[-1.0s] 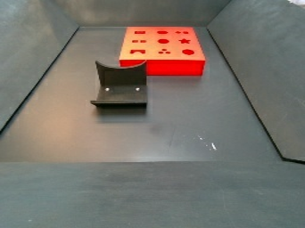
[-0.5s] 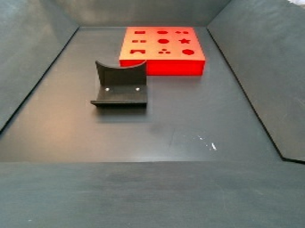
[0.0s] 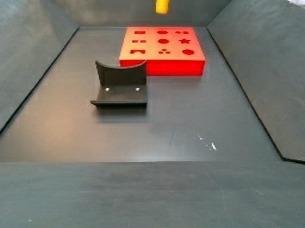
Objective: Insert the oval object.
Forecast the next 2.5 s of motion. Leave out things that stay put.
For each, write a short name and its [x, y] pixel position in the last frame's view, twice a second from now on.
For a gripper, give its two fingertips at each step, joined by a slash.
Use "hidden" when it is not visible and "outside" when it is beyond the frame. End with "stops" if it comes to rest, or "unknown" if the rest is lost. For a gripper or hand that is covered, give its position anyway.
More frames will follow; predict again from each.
yellow oval peg: [163, 0] [163, 6] [162, 14] [163, 16] [166, 19] [163, 29]
robot gripper: outside outside [156, 7]/[169, 7] [157, 10]/[171, 10] [160, 13]/[173, 13] [156, 24]/[169, 24]

